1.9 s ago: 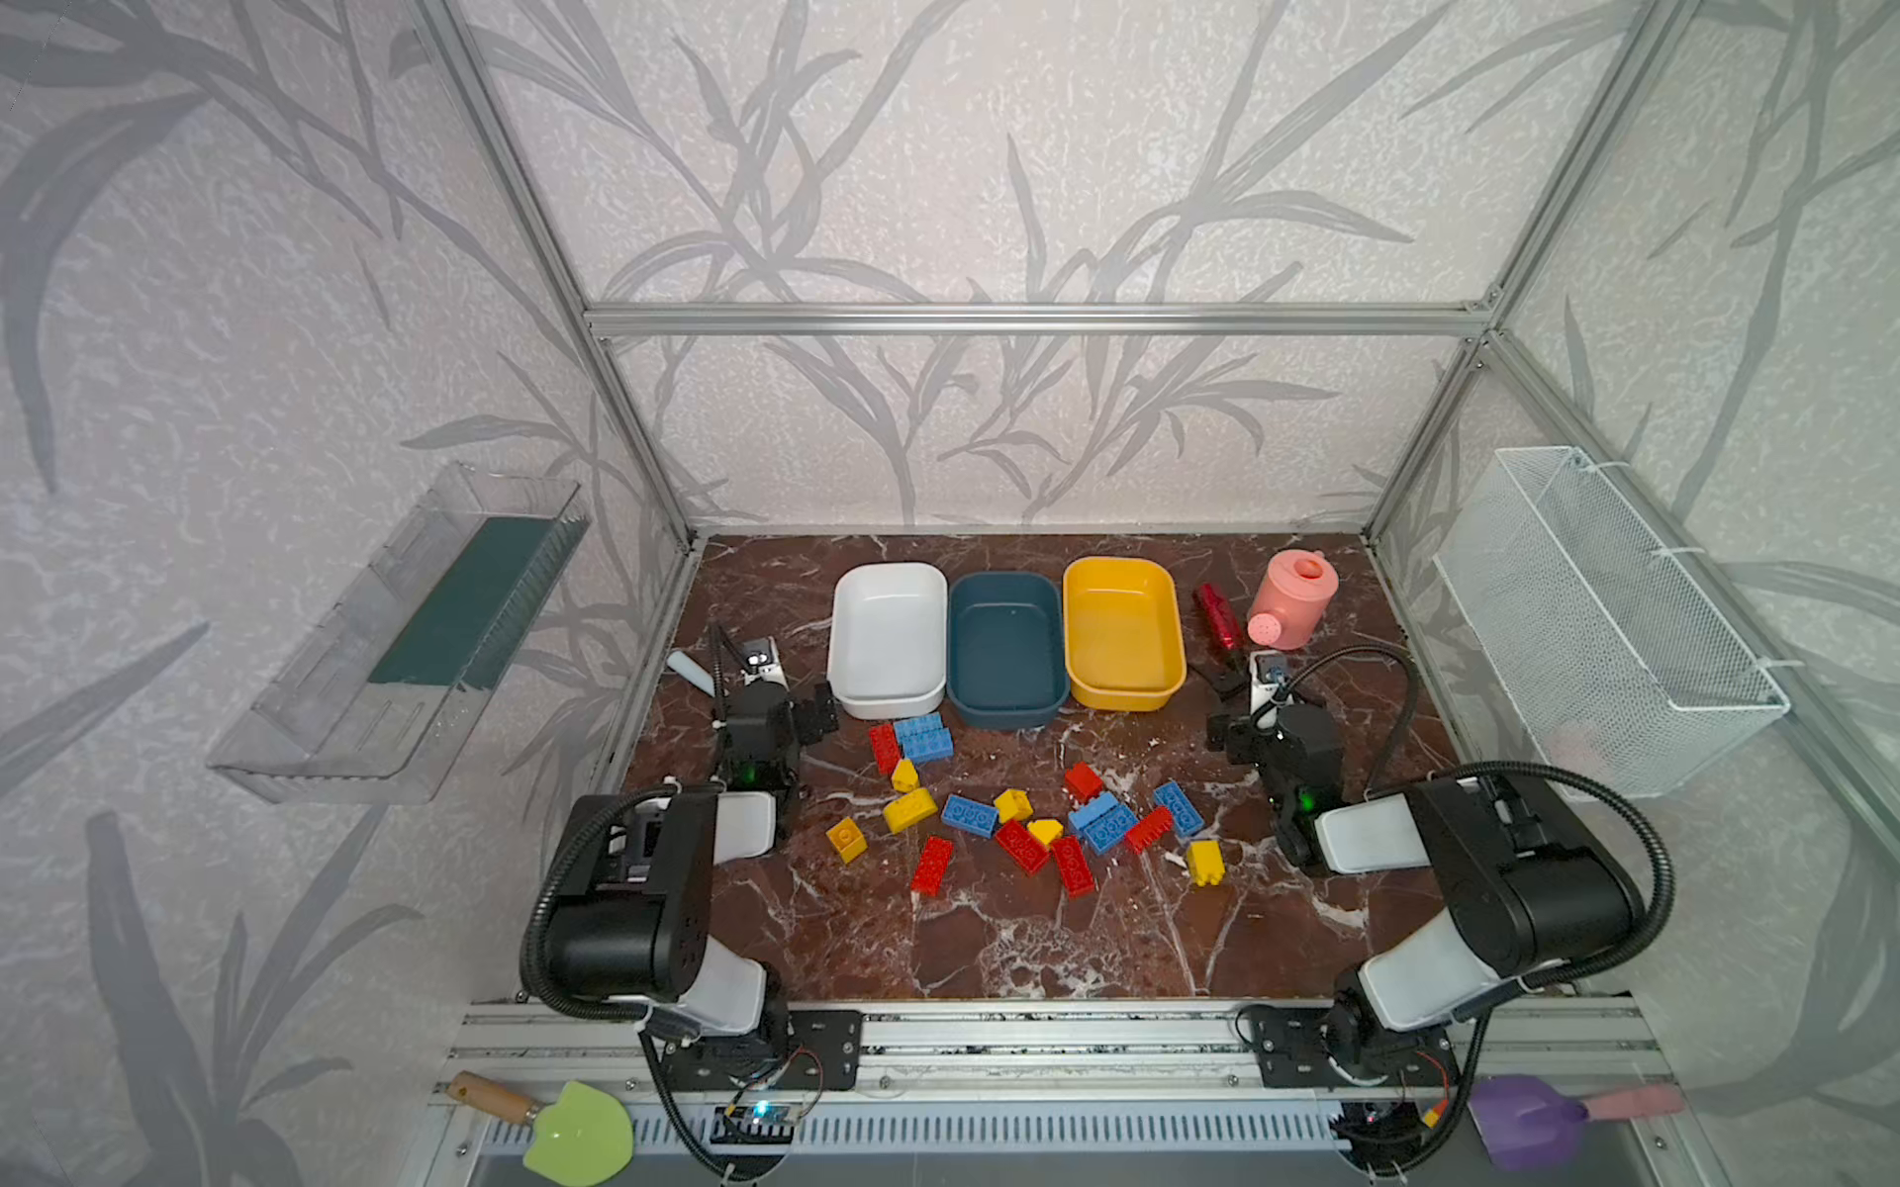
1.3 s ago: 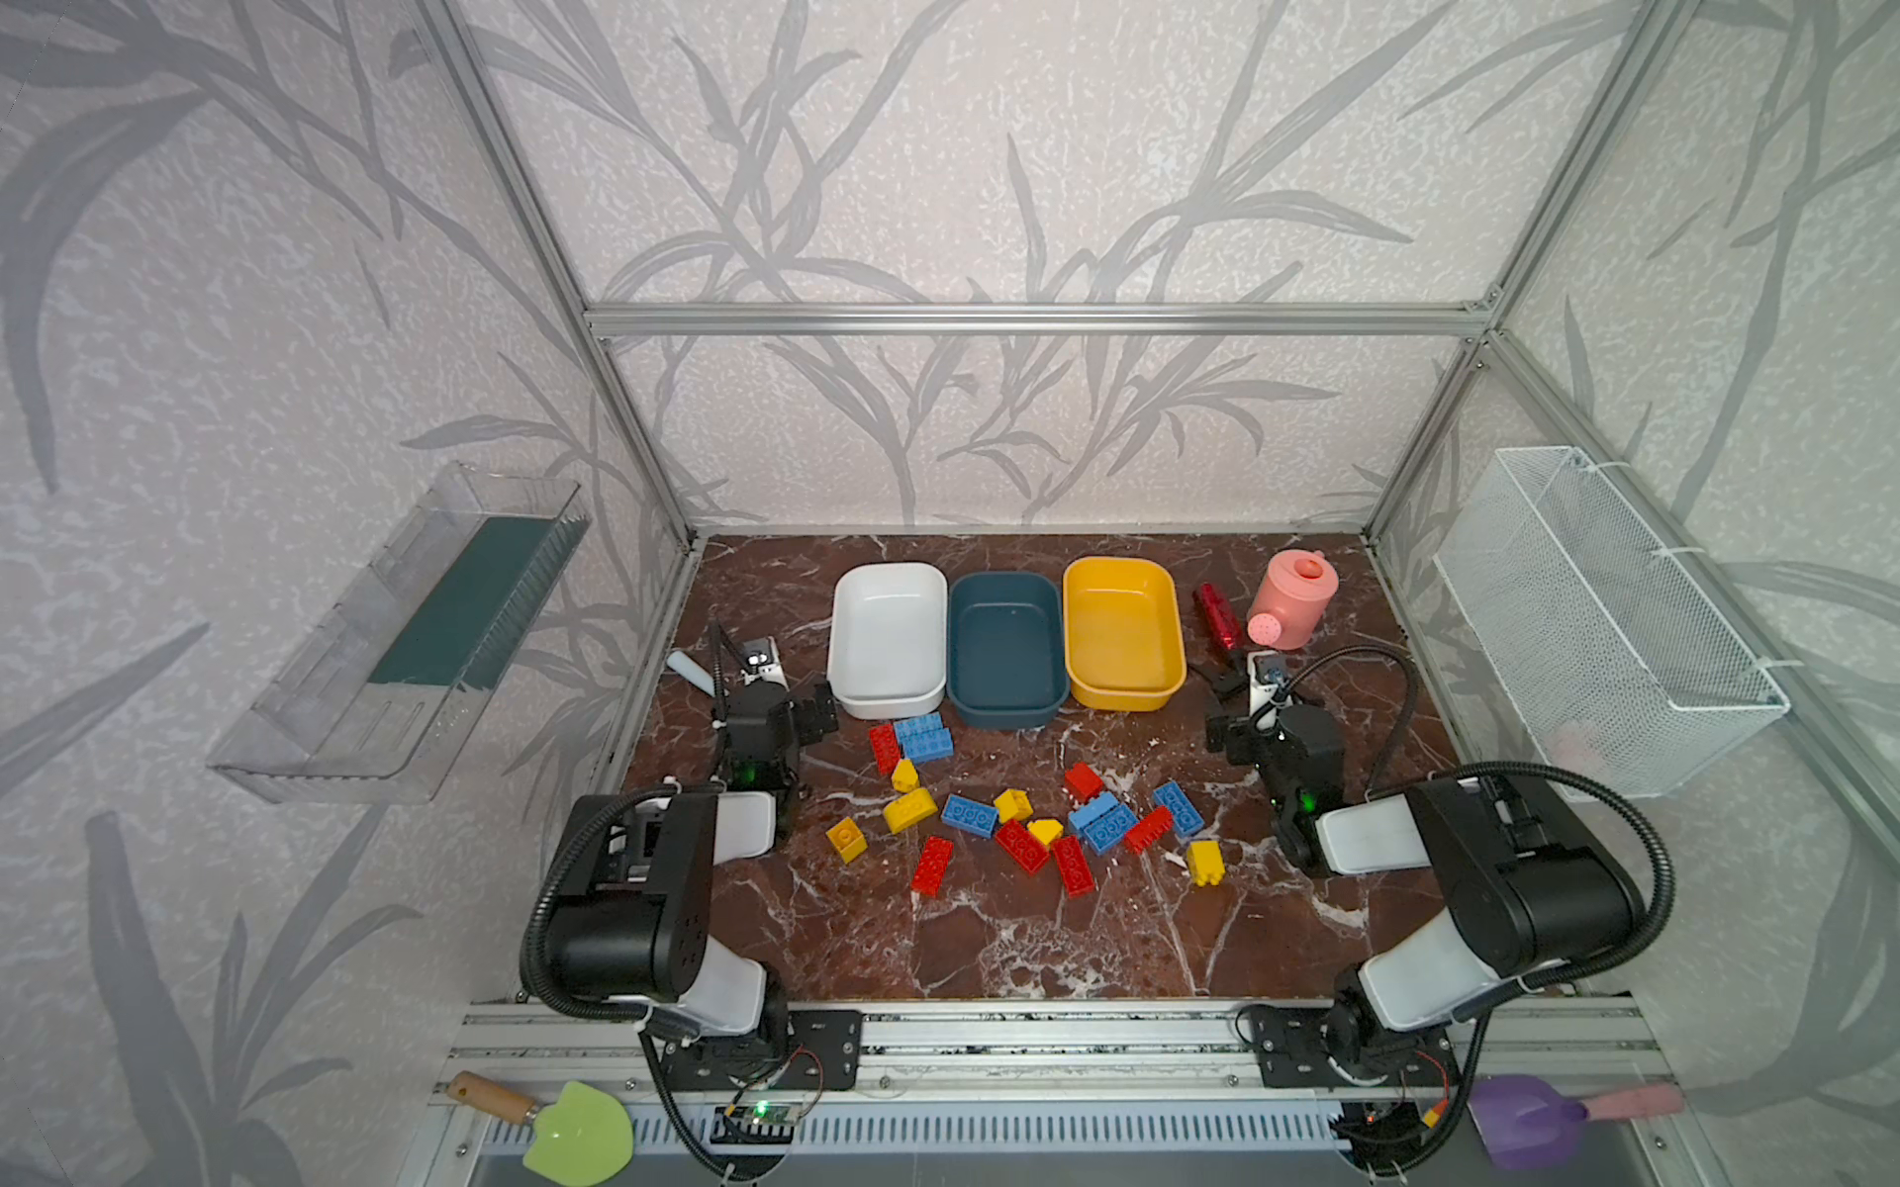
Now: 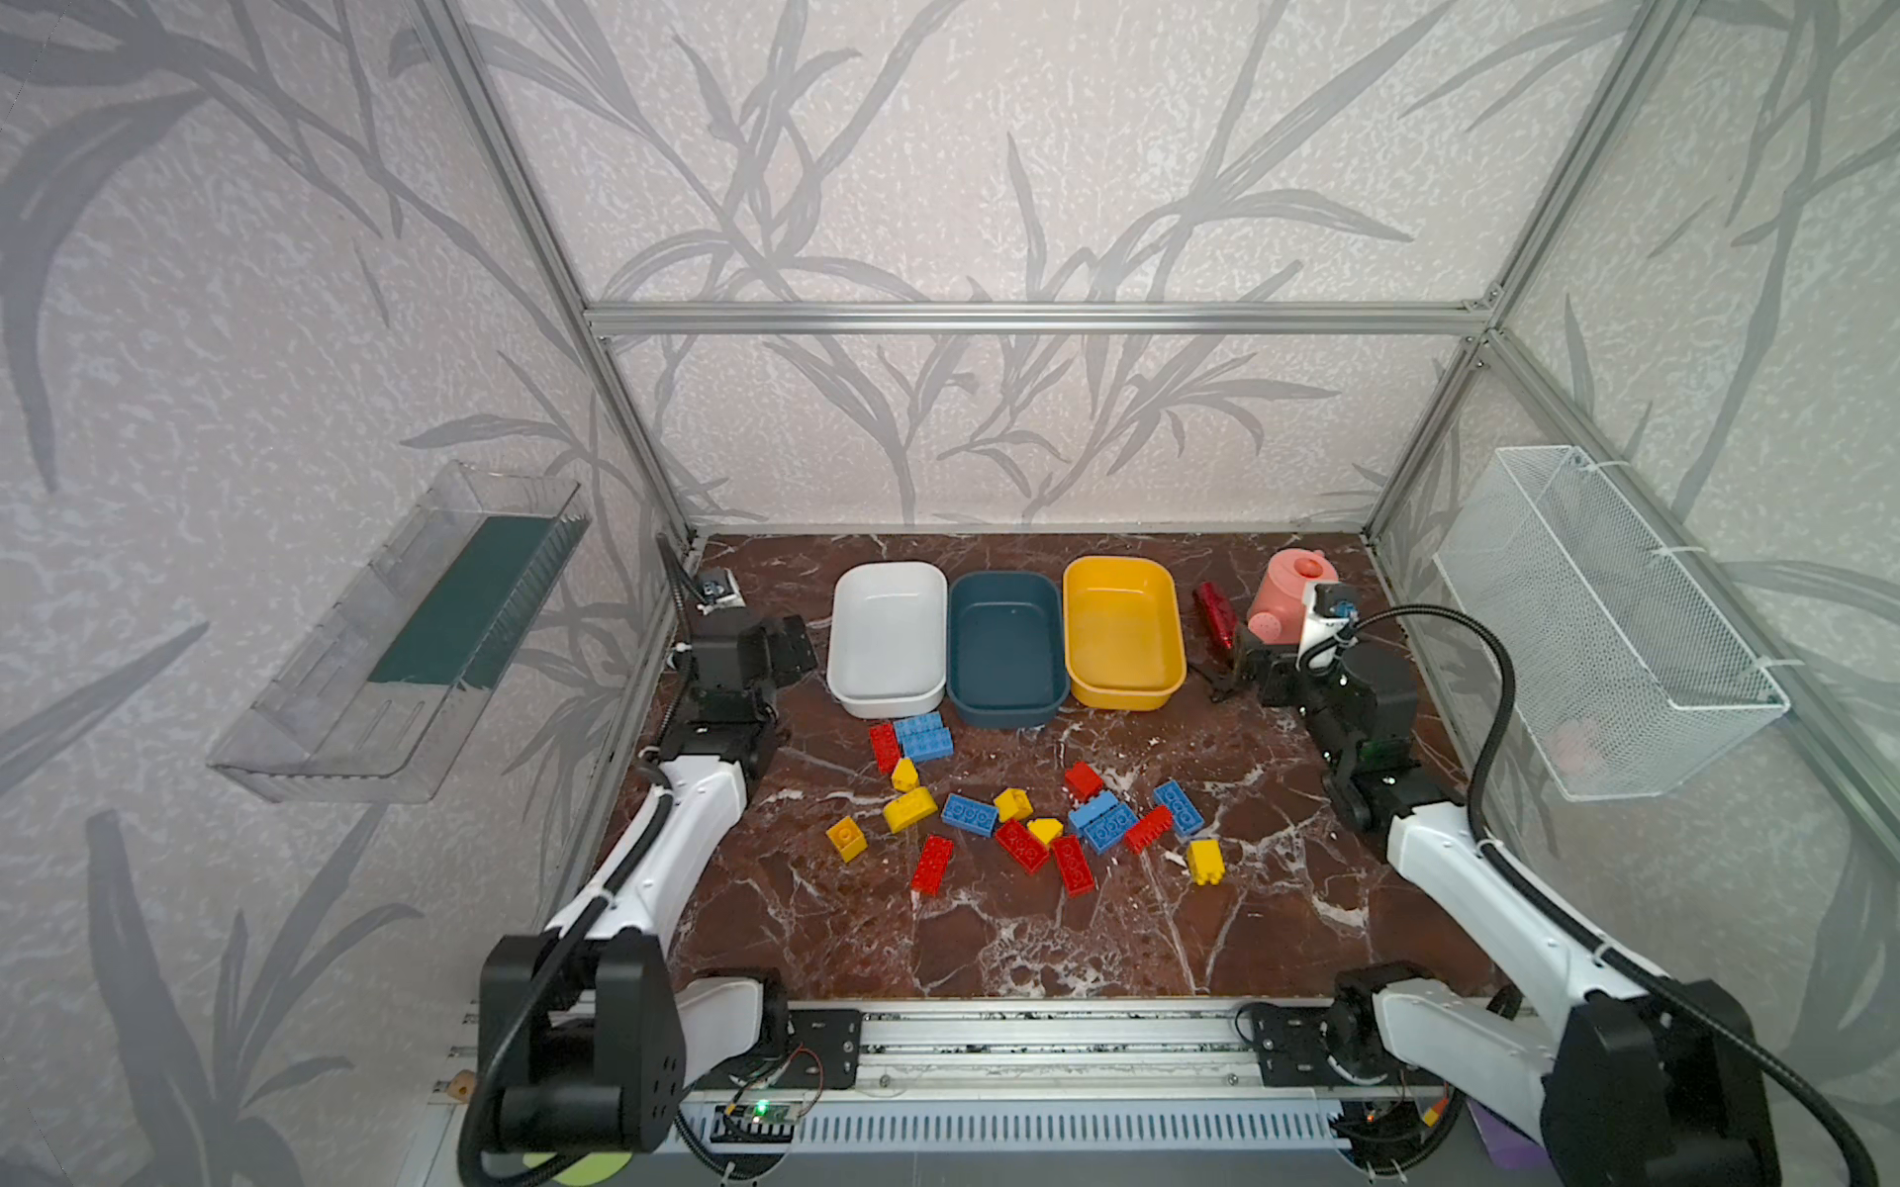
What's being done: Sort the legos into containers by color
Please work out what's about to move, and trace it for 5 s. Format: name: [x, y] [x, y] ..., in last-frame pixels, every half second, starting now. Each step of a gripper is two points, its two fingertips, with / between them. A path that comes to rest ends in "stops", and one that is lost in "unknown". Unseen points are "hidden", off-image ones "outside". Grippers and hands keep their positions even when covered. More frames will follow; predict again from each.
long blue lego brick: [968, 813] [968, 813] [968, 813] [968, 815] [968, 821] [968, 817] [971, 811] [918, 694] hidden [902, 677] [902, 677]
left gripper: [689, 623]/[802, 620] [712, 714]/[810, 711] [716, 767]/[806, 760] [708, 780]/[797, 771] [709, 778]/[798, 769] [709, 777]/[799, 769] [709, 777]/[799, 769] [709, 777]/[799, 769] [712, 777]/[801, 768] [724, 773]/[811, 766] [774, 781]/[846, 775]
right gripper: [1241, 653]/[1336, 632] [1112, 750]/[1173, 734] [1010, 807]/[1052, 791] [959, 815]/[1000, 812] [951, 813]/[992, 823] [952, 811]/[989, 823] [953, 802]/[991, 814] [909, 682]/[944, 699] [896, 655]/[930, 680] [892, 651]/[934, 680] [963, 678]/[1007, 701]

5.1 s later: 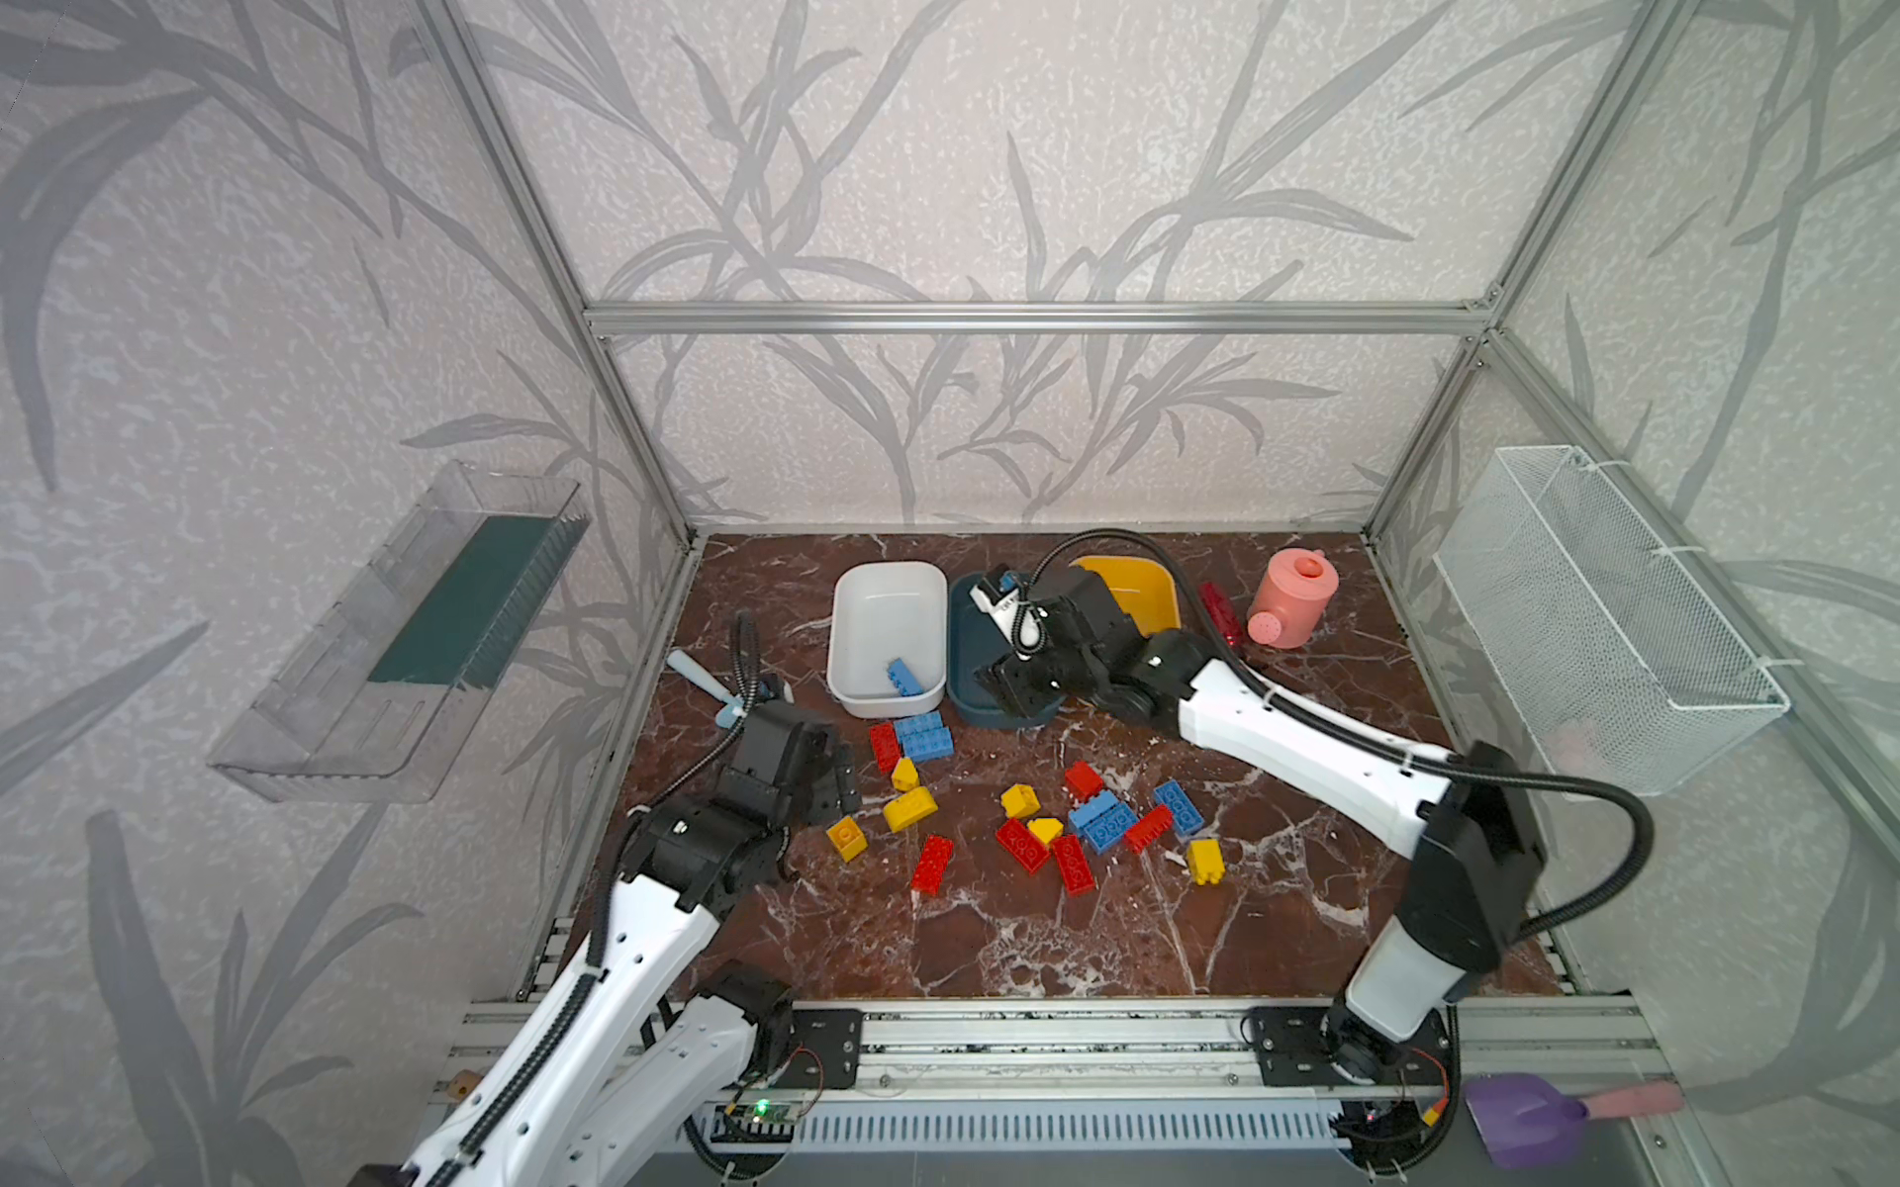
square yellow lego brick: [846, 840] [846, 840] [846, 840] [848, 835] [857, 817] [890, 732] [954, 652] [1003, 659] [1020, 675] stops
left gripper: [787, 783]/[855, 777] [820, 828]/[880, 815] [829, 859]/[881, 838] [833, 850]/[872, 835] [840, 832]/[879, 815] [872, 740]/[911, 725] [936, 655]/[973, 643] [967, 636]/[1019, 624] [935, 631]/[997, 617] [861, 683]/[923, 671] [742, 757]/[816, 745]
right gripper: [983, 685]/[1027, 706] [1065, 771]/[1110, 794] [1062, 777]/[1107, 807] [1058, 778]/[1103, 808] [1053, 780]/[1098, 812] [1053, 783]/[1098, 815] [1056, 783]/[1101, 816] [1059, 783]/[1104, 816] [1050, 781]/[1094, 812] [1006, 792]/[1048, 822] [911, 801]/[947, 834]

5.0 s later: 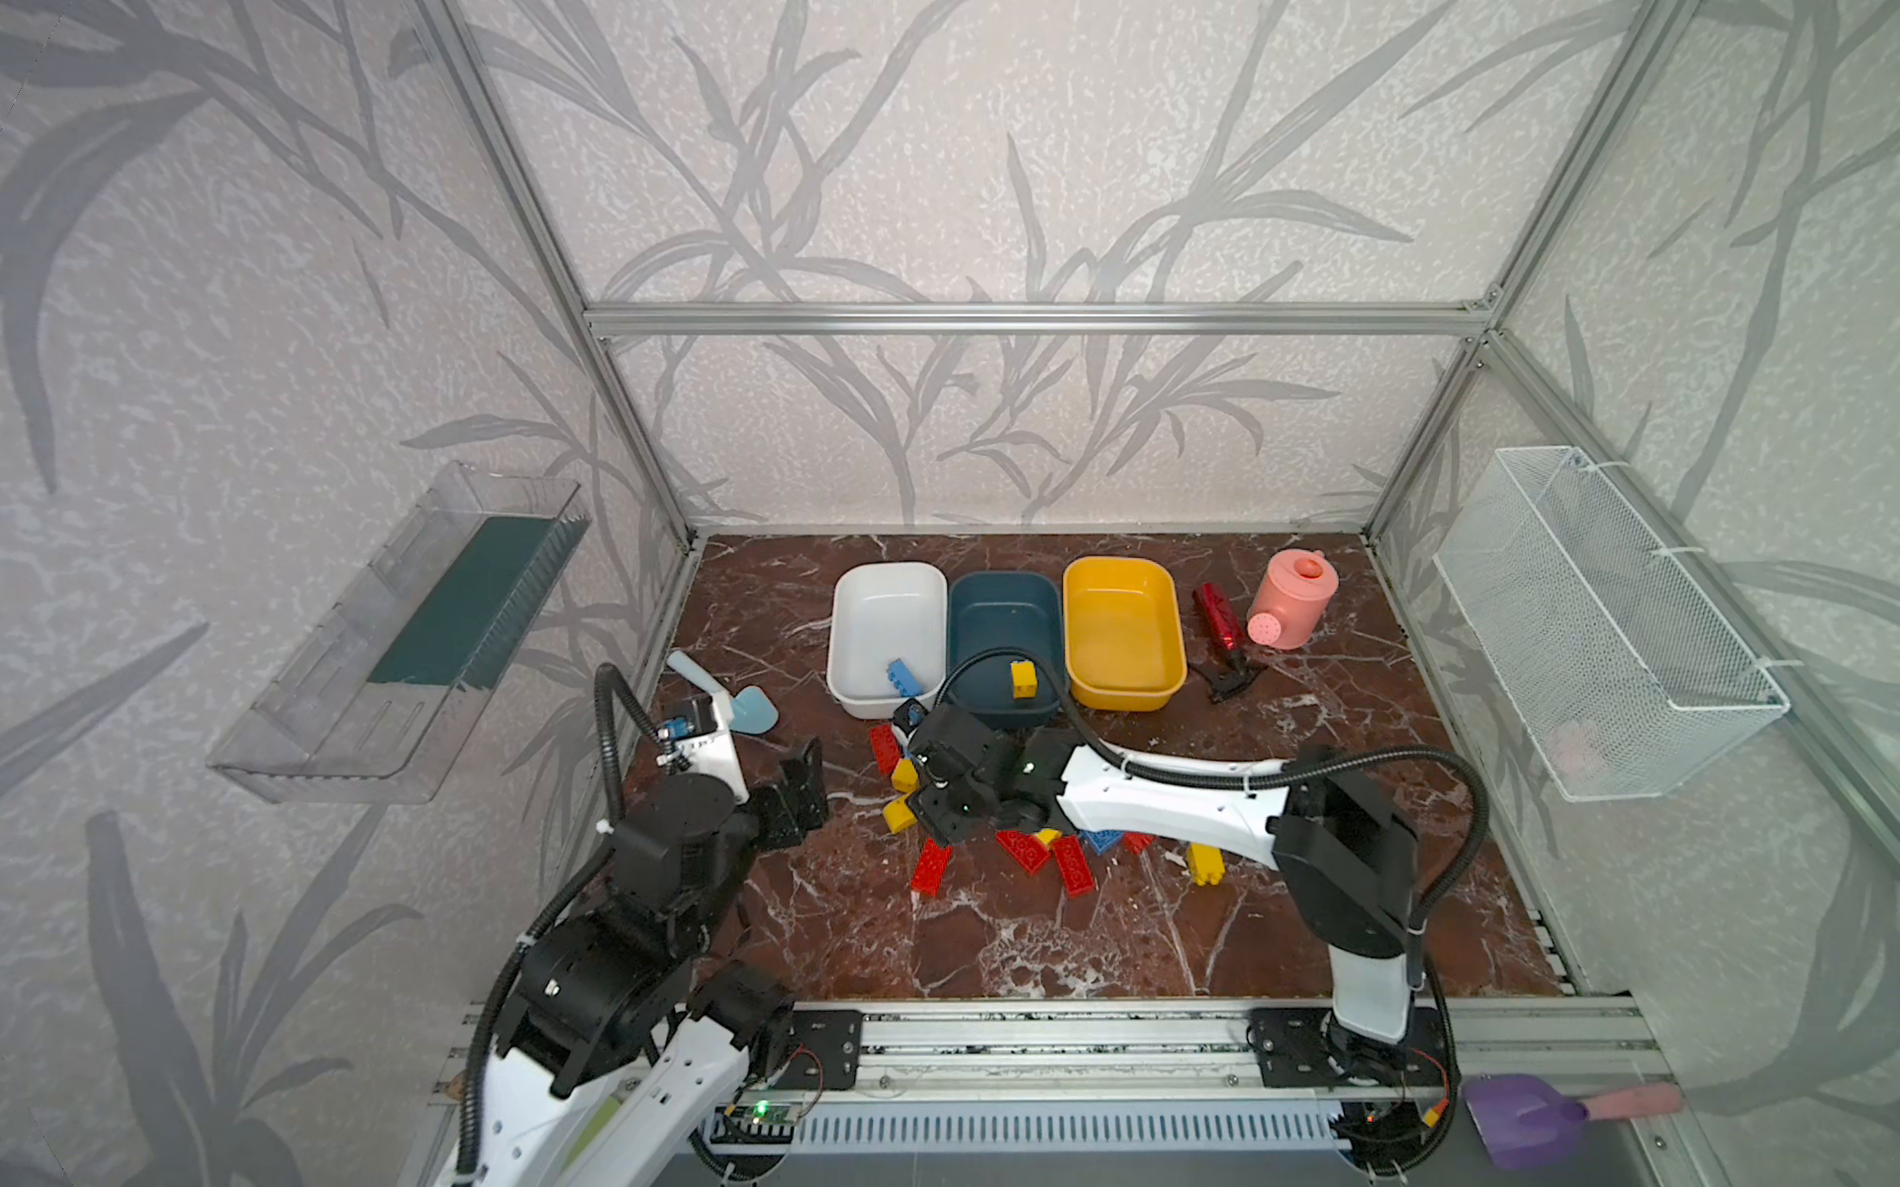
rounded yellow lego brick: [906, 775] hidden hidden hidden hidden [995, 631] hidden [974, 665] [974, 665] [974, 665] hidden
left gripper: [742, 757]/[816, 745] [709, 760]/[793, 751] [712, 762]/[795, 753] [712, 763]/[796, 754] [728, 761]/[808, 754] [751, 761]/[828, 755] [774, 766]/[847, 759] [796, 767]/[864, 755] [868, 769]/[924, 747] [906, 757]/[960, 742] [908, 757]/[952, 745]
right gripper: [911, 801]/[947, 834] [882, 795]/[917, 828] [887, 790]/[915, 813] [888, 782]/[917, 803] [939, 703]/[967, 724] [987, 624]/[1014, 644] [990, 626]/[1019, 649] [1002, 647]/[1043, 675] [1085, 742]/[1133, 767] [1104, 792]/[1152, 822] [1104, 791]/[1152, 822]

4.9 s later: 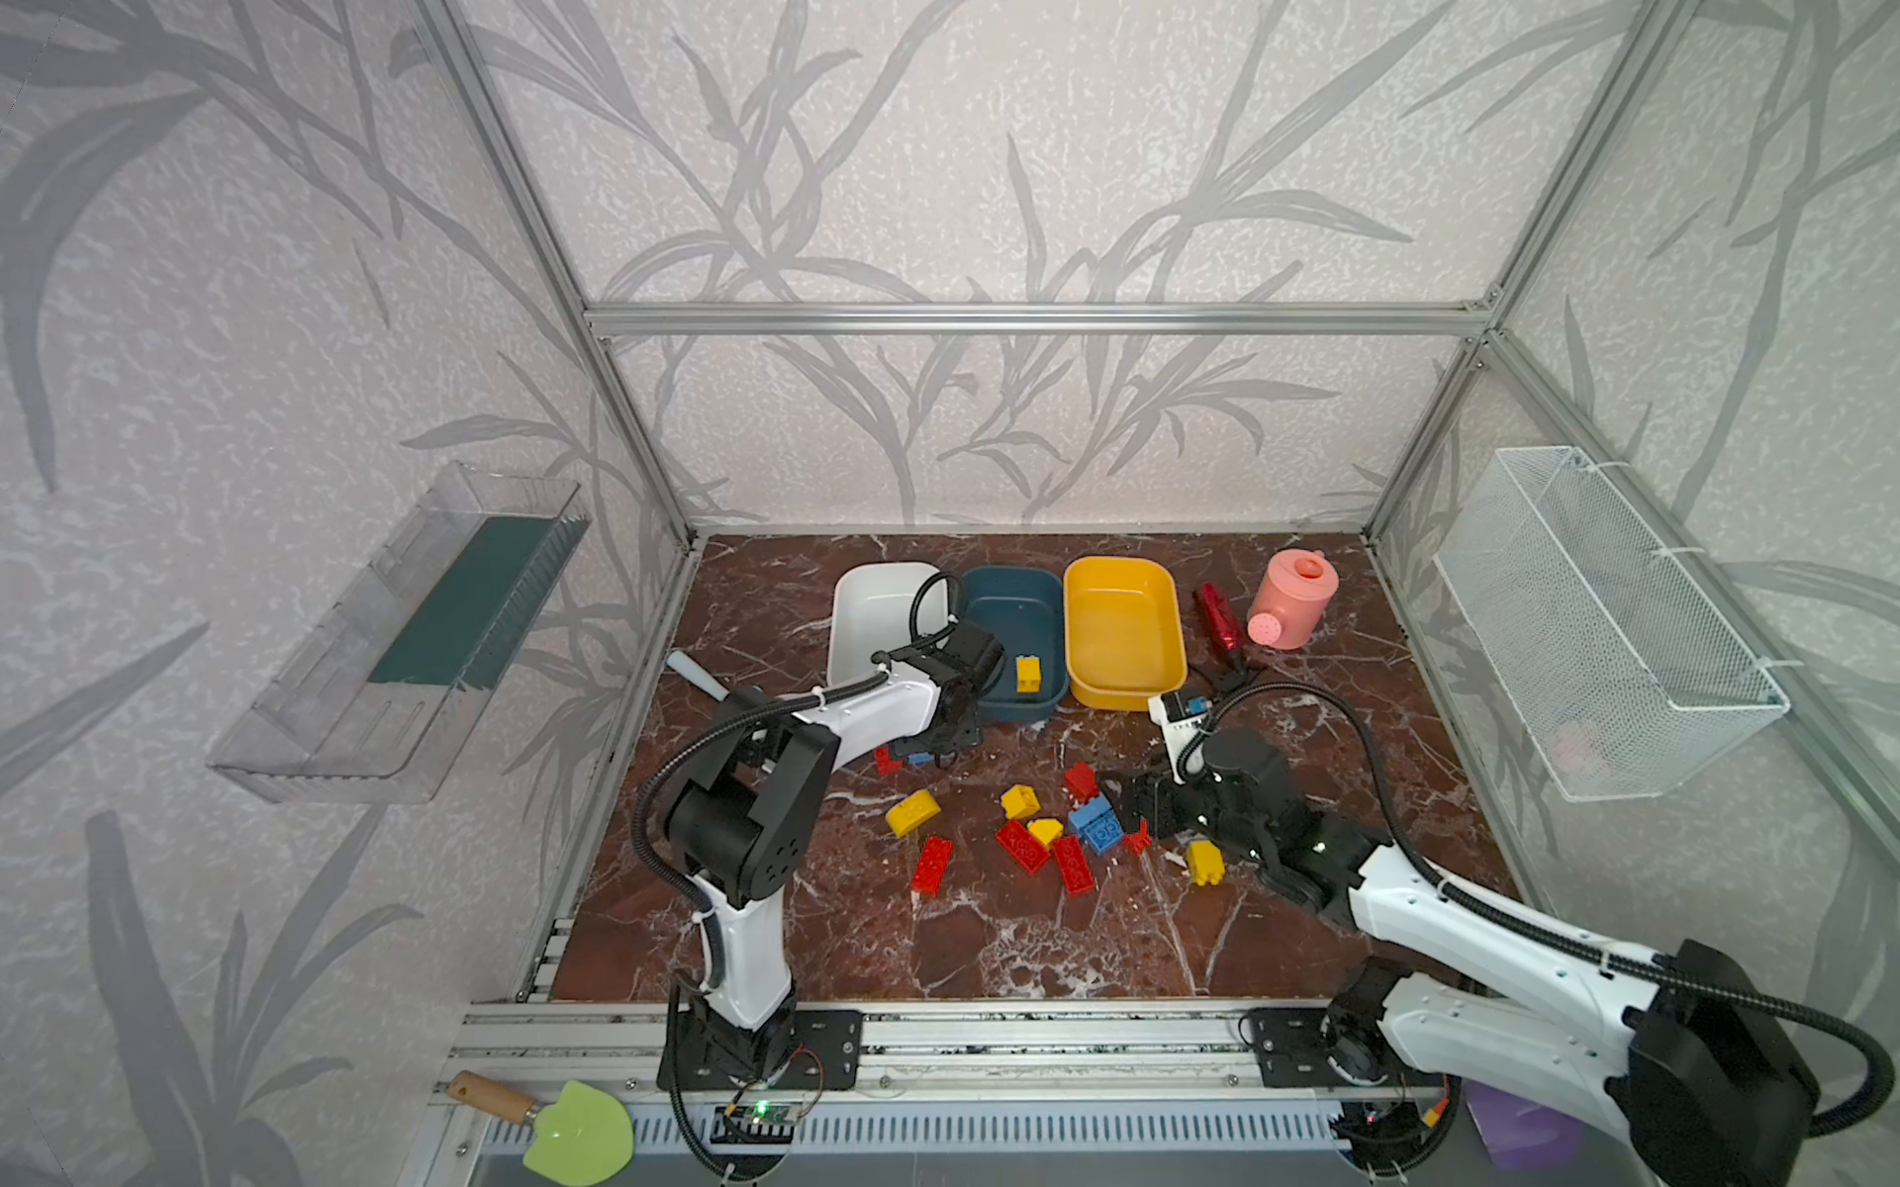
long blue lego brick: [923, 751] [923, 751] [923, 742] hidden [917, 659] stops
left gripper: [908, 757]/[953, 745] [908, 757]/[950, 745] [901, 728]/[944, 715] [889, 679]/[929, 664] [883, 659]/[932, 639] [853, 632]/[913, 619] [780, 687]/[850, 680] [740, 739]/[817, 727] stops
right gripper: [1104, 792]/[1152, 822] [1101, 786]/[1152, 822] [1101, 786]/[1152, 822] [1101, 786]/[1152, 822] [1101, 786]/[1152, 822] [1051, 794]/[1098, 827] [957, 831]/[997, 867] [911, 845]/[946, 880] [887, 842]/[921, 875] [874, 839]/[906, 870] [876, 837]/[906, 865]

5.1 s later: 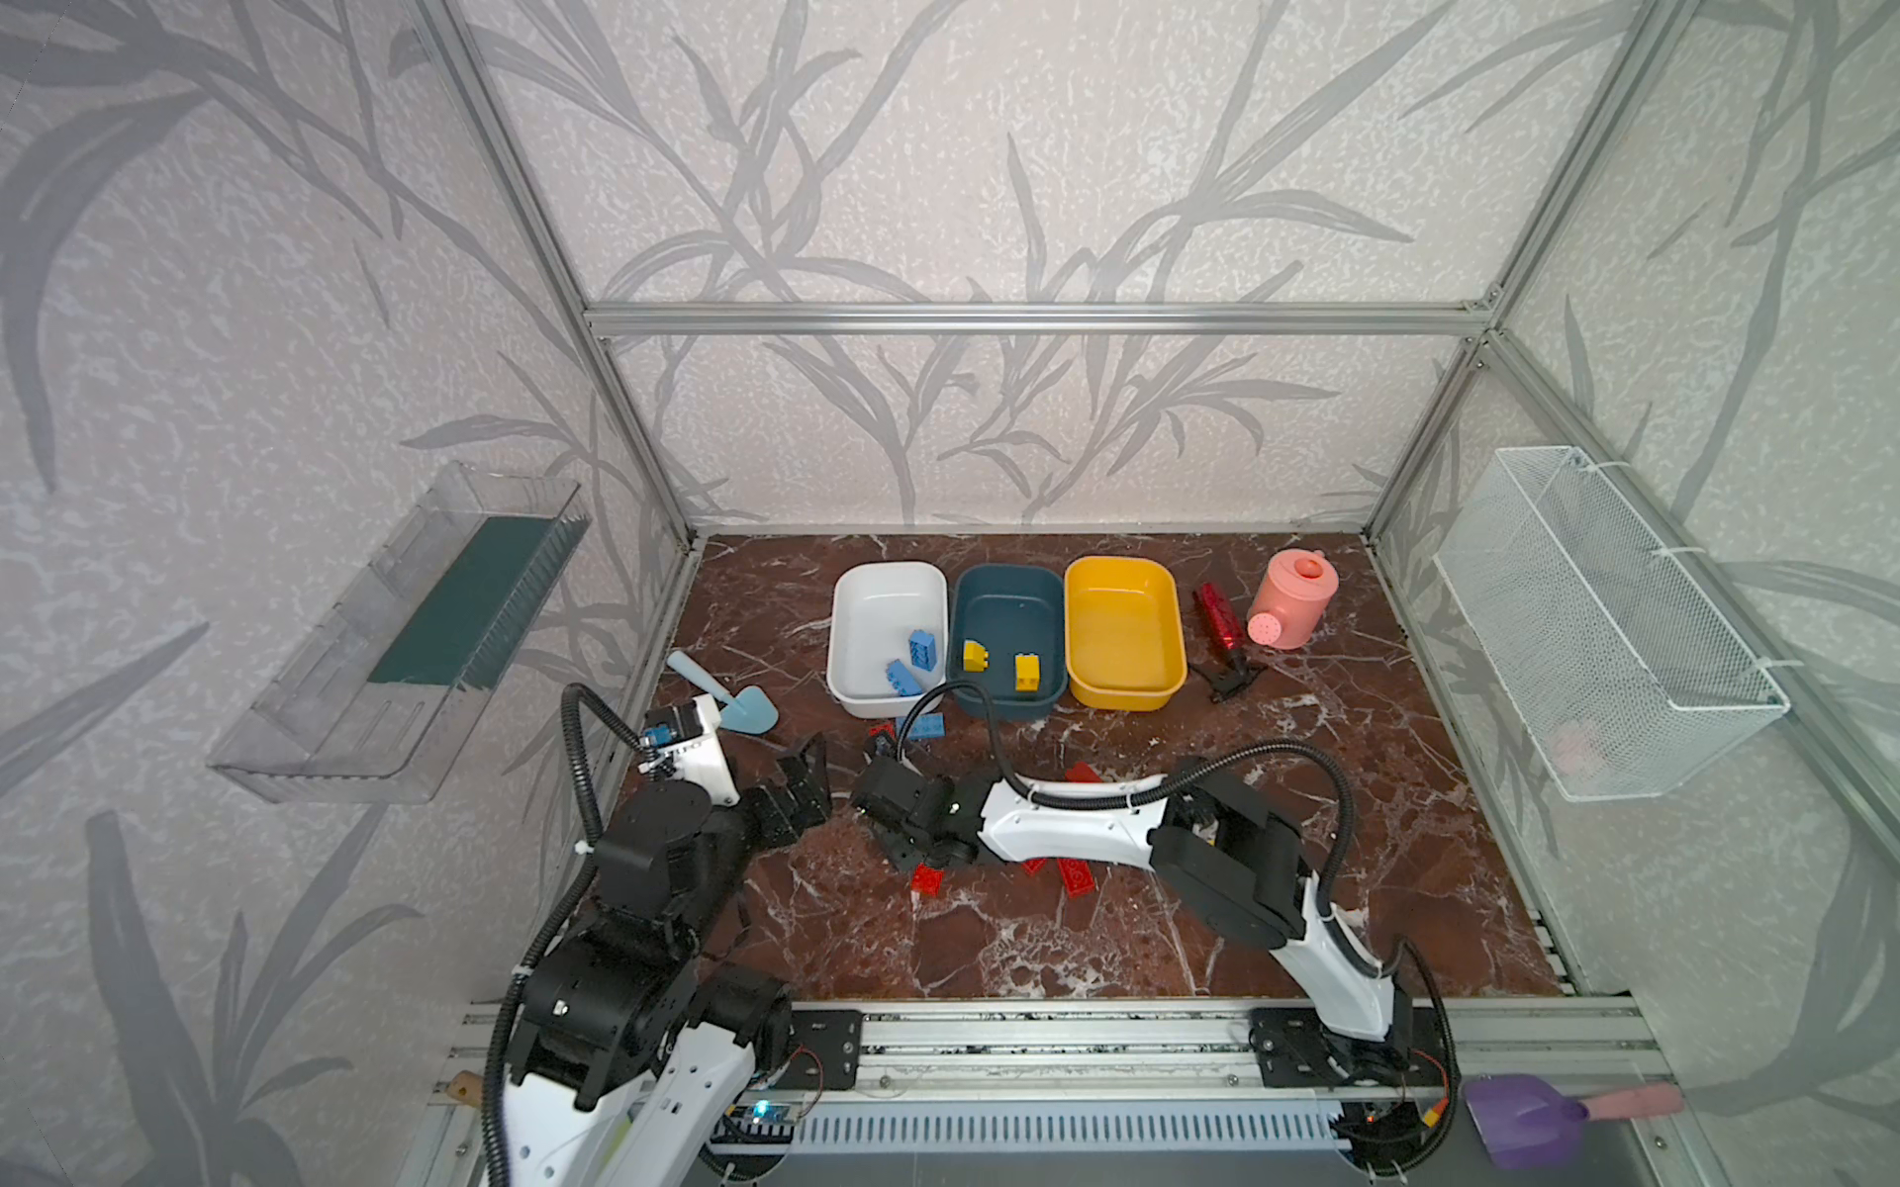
left gripper: [742, 751]/[819, 739] [749, 751]/[826, 741] [768, 752]/[843, 745] [796, 754]/[867, 751] [807, 760]/[879, 754] [864, 777]/[926, 769] [897, 774]/[956, 755] [925, 771]/[981, 744] [933, 767]/[987, 741] [936, 768]/[992, 744] [937, 791]/[992, 767]
right gripper: [876, 837]/[906, 864] [901, 788]/[931, 815] [939, 730]/[969, 753] [986, 665]/[1015, 683] [986, 653]/[1024, 680] [1072, 721]/[1116, 745] [1092, 752]/[1136, 784] [1107, 777]/[1152, 816] stops

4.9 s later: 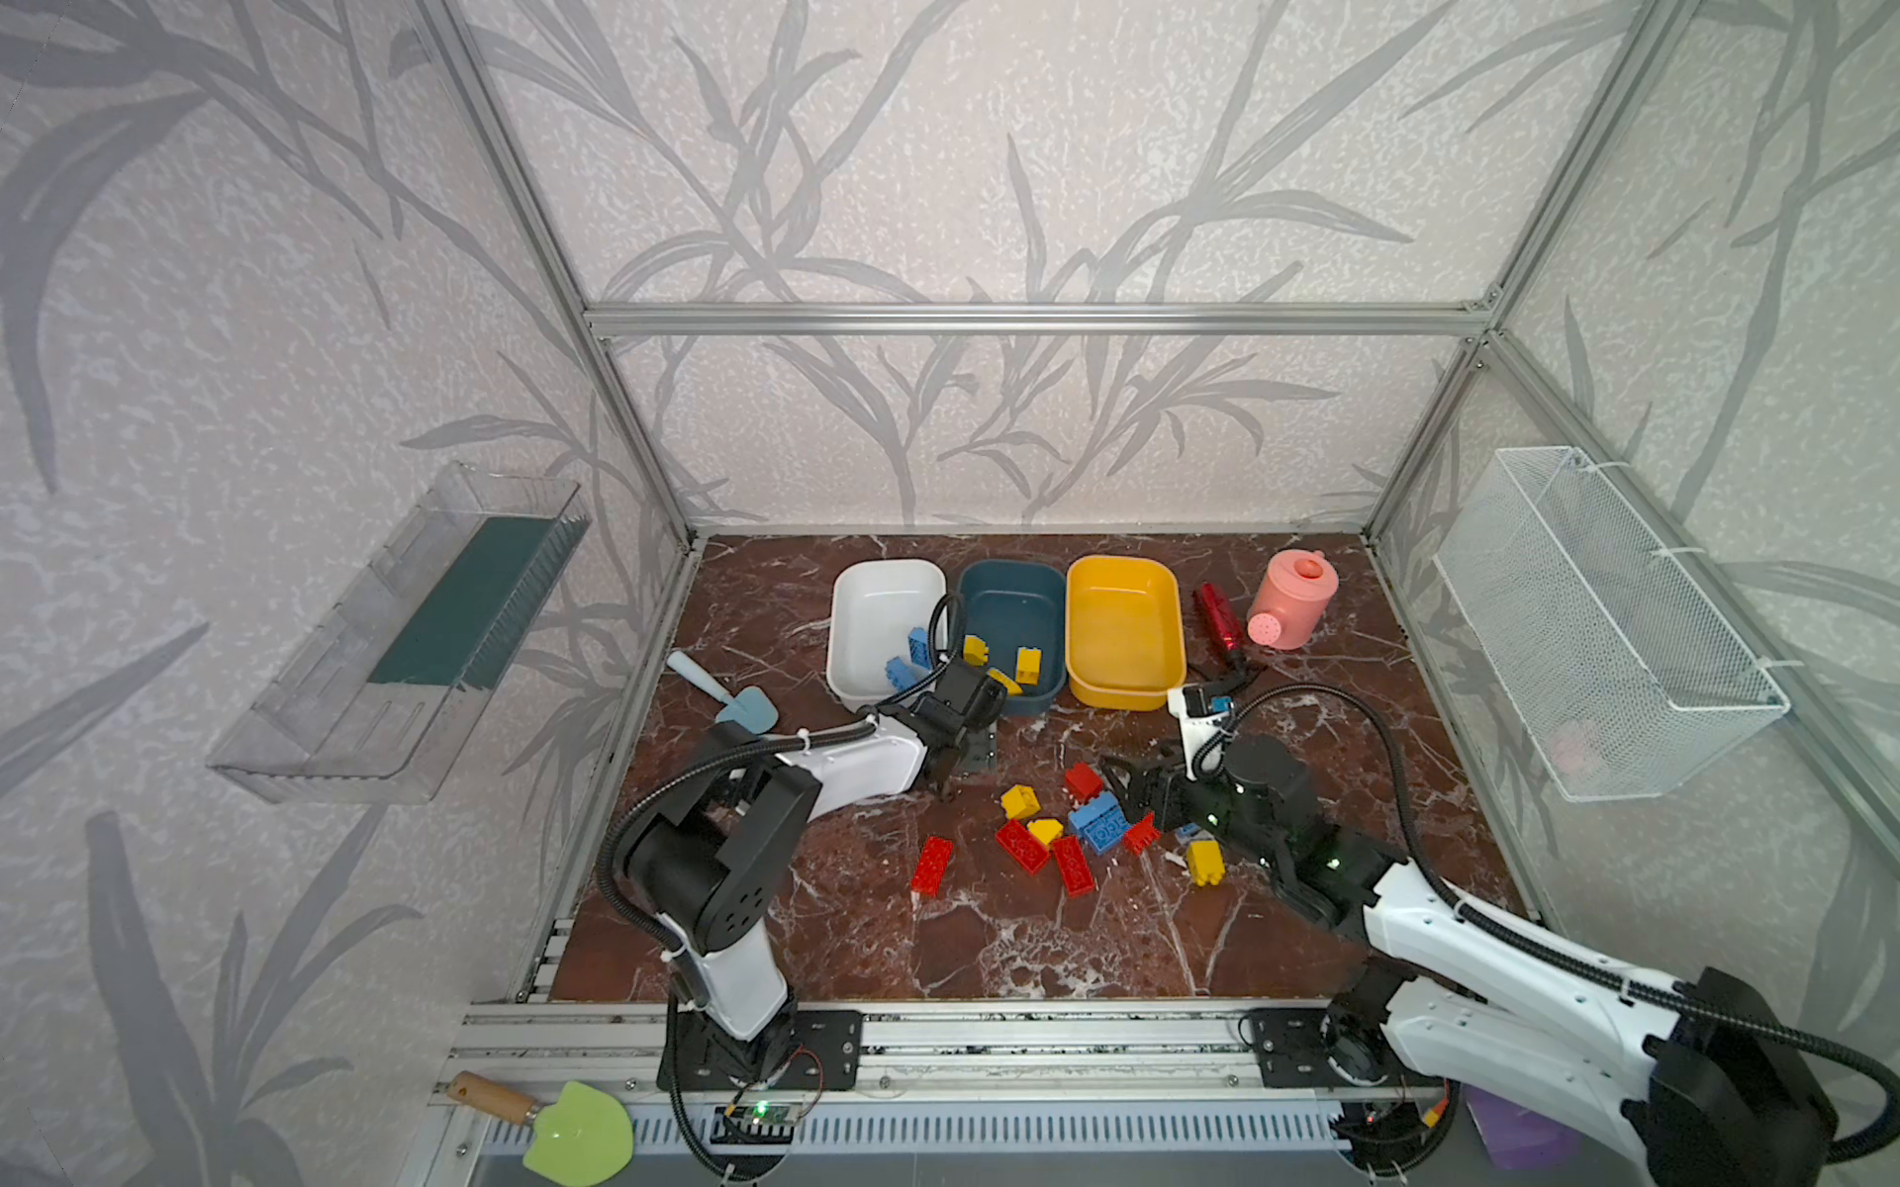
left gripper: [938, 789]/[992, 766] [934, 796]/[992, 774] [923, 789]/[981, 770] [920, 783]/[974, 766] [925, 783]/[974, 766] [925, 781]/[971, 764] [924, 778]/[968, 763] [895, 711]/[937, 696] [885, 678]/[927, 663] [859, 676]/[909, 664] [827, 678]/[887, 670]
right gripper: [1104, 775]/[1152, 816] [1104, 775]/[1152, 816] [1104, 775]/[1152, 816] [1104, 775]/[1152, 816] [1104, 775]/[1152, 816] [1104, 775]/[1152, 816] [1104, 775]/[1152, 816] [1102, 775]/[1149, 816] [1099, 777]/[1146, 818] [1076, 779]/[1121, 817] [1048, 780]/[1091, 814]

